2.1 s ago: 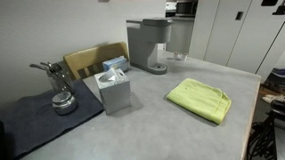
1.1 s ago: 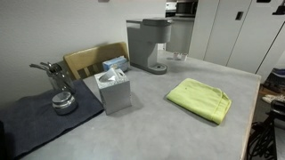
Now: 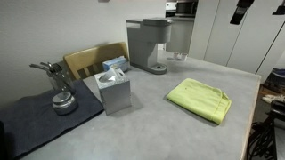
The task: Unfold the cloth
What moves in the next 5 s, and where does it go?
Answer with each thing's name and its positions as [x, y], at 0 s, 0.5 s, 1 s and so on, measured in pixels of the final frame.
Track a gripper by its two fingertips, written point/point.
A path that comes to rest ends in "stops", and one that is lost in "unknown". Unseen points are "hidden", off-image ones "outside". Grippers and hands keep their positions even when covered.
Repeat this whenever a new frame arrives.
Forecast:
gripper: [235, 18]/[234, 23] [231, 24]/[228, 30] [231, 36]/[227, 42] [237, 38]/[235, 43] [240, 41]/[240, 45] [239, 48]/[239, 53] [230, 58]/[227, 64] [218, 64]/[216, 69] [215, 65]/[213, 70] [216, 71]/[214, 77] [217, 79]/[214, 85]

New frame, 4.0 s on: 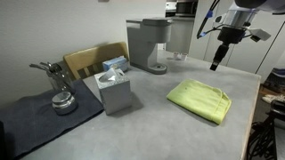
gripper: [215, 65]/[213, 70] [216, 71]/[214, 77] [217, 79]/[214, 85] [212, 81]/[209, 87] [211, 83]/[205, 89] [209, 83]/[203, 88] [208, 85]/[203, 89] [205, 87]/[205, 88] [205, 87]/[205, 87] [206, 86]/[203, 88] [207, 85]/[201, 89]

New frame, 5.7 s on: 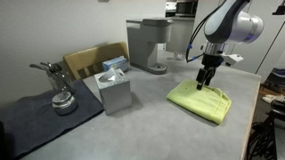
gripper: [206, 85]/[200, 89] [206, 85]/[200, 89] [206, 84]/[199, 88] [206, 84]/[199, 88] [204, 86]/[200, 89] [201, 88]/[201, 88] [201, 88]/[201, 88] [202, 83]/[202, 83] [204, 80]/[203, 81] [205, 79]/[202, 82] [208, 76]/[203, 82]

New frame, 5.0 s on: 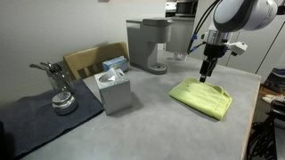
gripper: [208, 76]/[203, 82] [209, 78]/[203, 84] [208, 81]/[203, 87] [207, 83]/[203, 88] [205, 86]/[204, 87] [204, 86]/[204, 86] [205, 81]/[205, 81] [206, 79]/[206, 79] [205, 78]/[205, 78] [204, 77]/[204, 77] [202, 78]/[202, 78]

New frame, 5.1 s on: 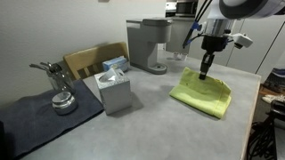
yellow-green cloth: [202, 93] [201, 94] [201, 95] [201, 96] [200, 98] [199, 100] [196, 104] [195, 107] [194, 109] [193, 111] [191, 116]
gripper: [202, 79]/[202, 79] [200, 81]/[200, 81] [197, 83]/[197, 83] [195, 86]/[195, 86] [190, 93]/[190, 93] [184, 101]/[184, 101] [180, 104]/[180, 104] [177, 108]/[176, 108] [175, 112]/[175, 112] [175, 119]/[174, 119] [173, 126]/[171, 129]

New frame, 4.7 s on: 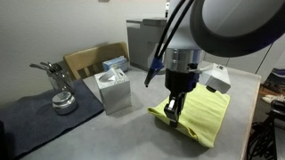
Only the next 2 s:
yellow-green cloth: [192, 112] [189, 119] stops
gripper: [173, 124]/[173, 125] [173, 123]/[169, 131] [175, 117]/[166, 133] [179, 112]/[170, 128] [191, 103]/[182, 117]

